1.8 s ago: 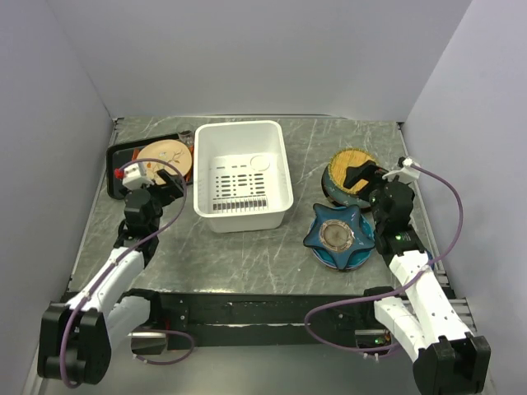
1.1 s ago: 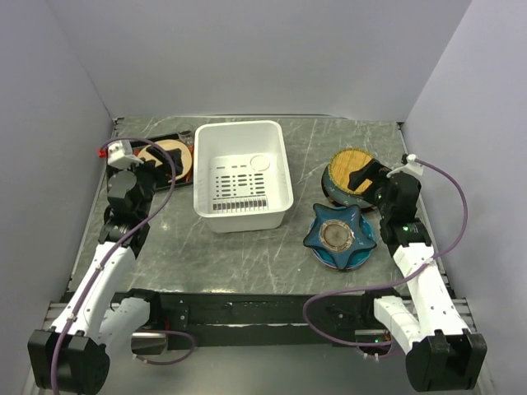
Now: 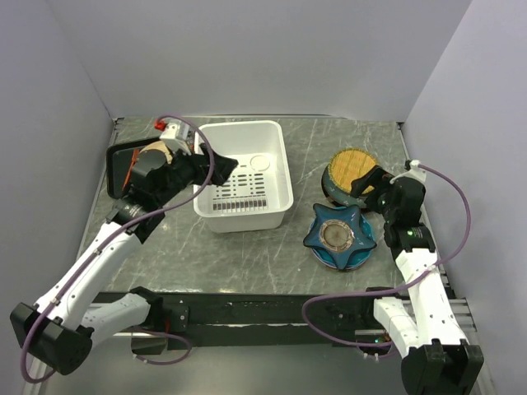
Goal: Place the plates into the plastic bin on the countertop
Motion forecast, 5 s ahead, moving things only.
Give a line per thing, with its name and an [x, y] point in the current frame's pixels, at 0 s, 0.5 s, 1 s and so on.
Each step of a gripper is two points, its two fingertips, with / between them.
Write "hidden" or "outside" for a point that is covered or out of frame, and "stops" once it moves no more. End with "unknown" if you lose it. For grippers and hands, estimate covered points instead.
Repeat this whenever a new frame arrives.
robot's left gripper: [212, 158]/[236, 160] [257, 177]/[280, 185] [300, 206]/[323, 220] [308, 221]/[332, 231] [305, 237]/[331, 240] [296, 248]/[321, 248] [296, 247]/[320, 245] [306, 244]/[319, 243] [315, 241]/[318, 241] [314, 242]/[316, 242] [311, 245]/[312, 244]
robot's right gripper: [355, 182]/[378, 196] [354, 183]/[377, 197] [355, 185]/[377, 198] [353, 190]/[376, 204] [351, 198]/[371, 210] [352, 203]/[368, 214] stops

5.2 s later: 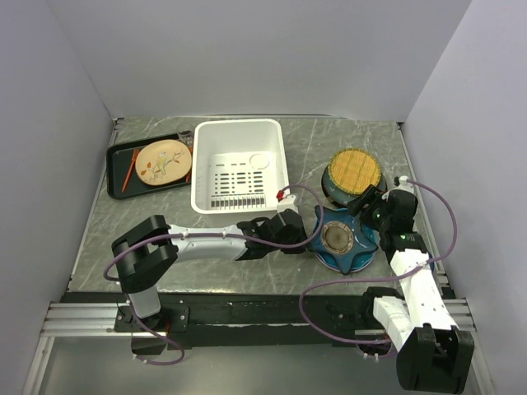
blue star-shaped dish: [338, 238] [335, 237] [332, 237] [331, 236] [333, 235] [335, 236] [336, 233] [334, 228] [333, 221] [333, 215] [329, 215]
robot's left gripper: [309, 245]/[311, 245] [305, 244]/[306, 244] [301, 245]/[303, 245] [297, 240]/[306, 239] [301, 244]/[311, 243] [302, 245]/[312, 244] [302, 245]/[314, 244] [304, 242]/[318, 241] [309, 233]/[316, 232] [309, 223]/[314, 222] [305, 222]/[309, 221]
robot's right gripper: [349, 204]/[366, 214] [348, 206]/[365, 216] [343, 222]/[350, 227] [347, 226]/[347, 227] [350, 224]/[351, 225] [351, 224]/[352, 225] [356, 223]/[358, 224] [354, 218]/[356, 219] [355, 213]/[356, 214] [355, 208]/[357, 208] [349, 207]/[355, 211]

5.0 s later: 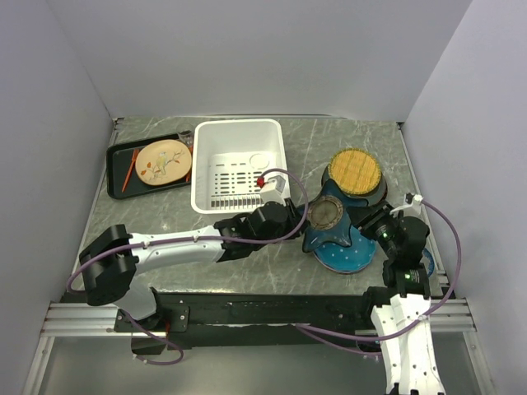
blue star-shaped dish: [329, 215] [312, 225] [311, 228] [312, 221] [310, 214] [299, 204] [284, 192] [268, 174] [251, 155] [246, 148] [242, 151]
robot's left gripper: [304, 221]/[309, 221] [288, 217]/[292, 216] [287, 218]/[291, 218] [290, 209]/[294, 209] [285, 204]/[289, 204] [272, 193]/[276, 193] [257, 182]/[261, 181] [239, 166]/[242, 165] [225, 151]/[228, 149] [222, 143]/[225, 141] [219, 148]/[222, 146]
robot's right gripper: [348, 207]/[355, 211] [344, 200]/[356, 207] stops

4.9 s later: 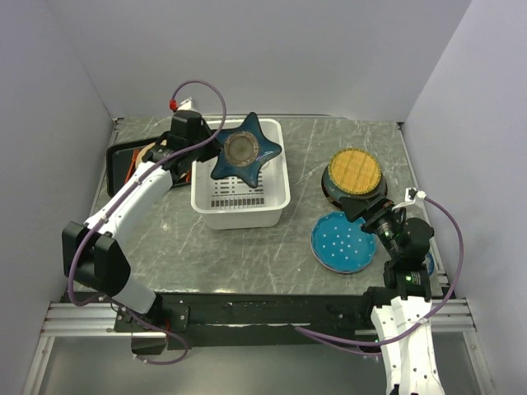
blue star-shaped dish: [242, 150] [242, 153] [242, 162] [242, 168] [242, 173] stops
robot's left gripper: [219, 147]/[222, 146] [219, 151]/[222, 149] [221, 160]/[224, 159] [222, 170]/[224, 169] [221, 172]/[223, 171] [220, 172]/[223, 171] [219, 174]/[229, 170] [212, 164]/[231, 155] [203, 149]/[225, 138] [205, 144]/[228, 134] [231, 153]/[255, 147]
robot's right gripper: [341, 197]/[358, 205] [341, 198]/[357, 206] [341, 199]/[357, 207] [340, 200]/[357, 208] [340, 200]/[357, 208] [340, 200]/[357, 209] [340, 200]/[357, 209] [340, 200]/[357, 209] [340, 201]/[357, 209] [340, 201]/[358, 211] [347, 201]/[366, 214]

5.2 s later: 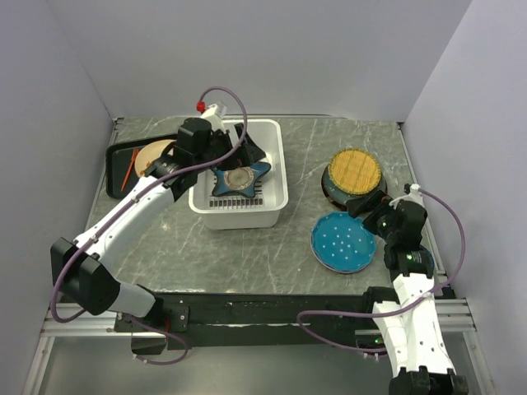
robot's left gripper: [241, 158]/[264, 154] [266, 177]/[289, 176] [287, 192]/[310, 195] [301, 211]/[324, 216] [313, 222]/[336, 228] [311, 226]/[334, 232] [308, 230]/[330, 235] [312, 230]/[328, 234] [313, 231]/[327, 235] [314, 230]/[327, 232] [315, 230]/[318, 230]
robot's right gripper: [349, 202]/[369, 216] [357, 205]/[377, 221] [359, 208]/[379, 226] [358, 215]/[378, 232] [360, 214]/[379, 233] [360, 214]/[379, 232] [357, 214]/[376, 231] [355, 213]/[372, 228] [352, 214]/[369, 229] [350, 217]/[366, 231] [349, 217]/[365, 231]

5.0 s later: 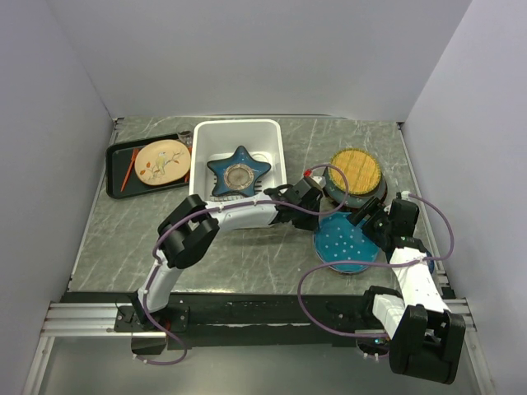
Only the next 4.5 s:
robot's left gripper: [316, 230]/[318, 230] [317, 229]/[317, 229] [311, 224]/[311, 224] [307, 217]/[307, 217] [307, 215]/[307, 215] [303, 213]/[318, 216] [305, 222]/[318, 225] [309, 225]/[318, 226] [311, 226]/[313, 227] [309, 226]/[311, 226]

